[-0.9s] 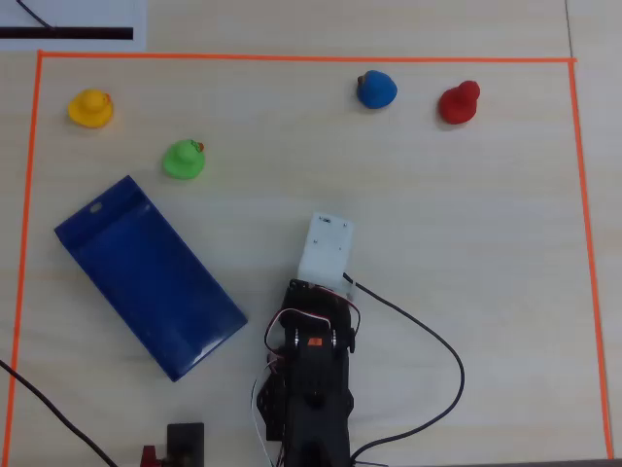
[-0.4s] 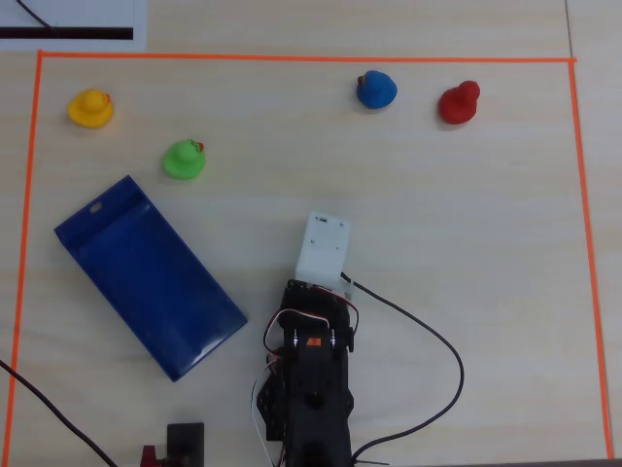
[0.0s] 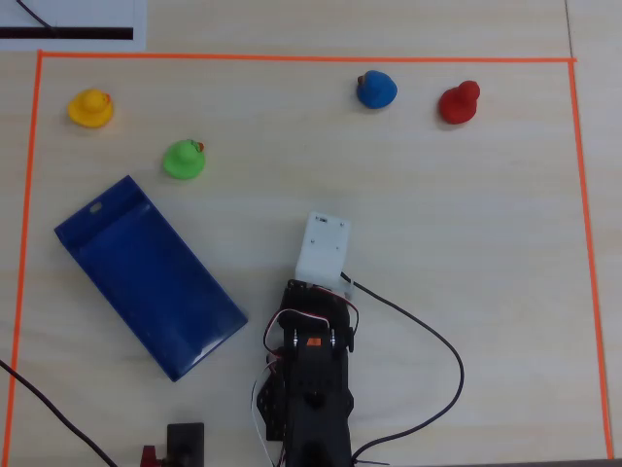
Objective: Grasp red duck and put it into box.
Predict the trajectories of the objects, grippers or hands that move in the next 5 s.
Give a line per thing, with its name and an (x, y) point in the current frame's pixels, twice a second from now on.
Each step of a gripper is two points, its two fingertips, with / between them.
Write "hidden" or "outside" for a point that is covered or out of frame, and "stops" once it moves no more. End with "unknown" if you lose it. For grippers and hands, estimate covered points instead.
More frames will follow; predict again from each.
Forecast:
gripper: (311, 290)/(309, 289) (311, 290)/(309, 289) (311, 290)/(309, 289) (311, 290)/(309, 289) (327, 263)/(319, 260) (402, 146)/(372, 132) (477, 58)/(445, 44) (493, 69)/(466, 55) (487, 74)/(463, 61) (479, 90)/(456, 78) (480, 93)/(476, 90)

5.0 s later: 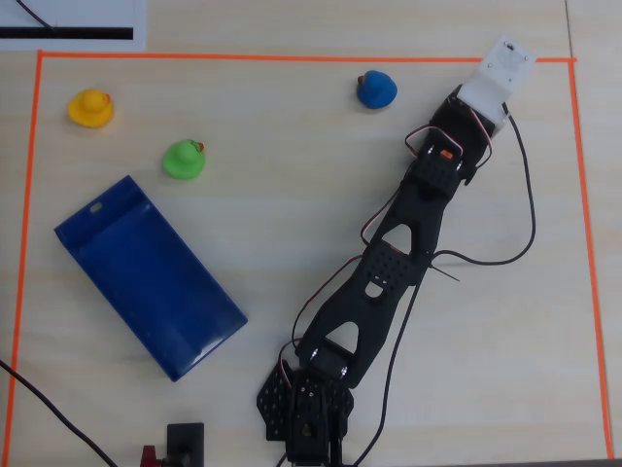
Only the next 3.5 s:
gripper: (480, 93)/(476, 90) (368, 95)/(365, 90) (215, 236)/(209, 234) (147, 297)/(140, 297) (147, 272)/(125, 271) (198, 206)/(193, 205) (279, 177)/(279, 177) (300, 193)/(300, 193)

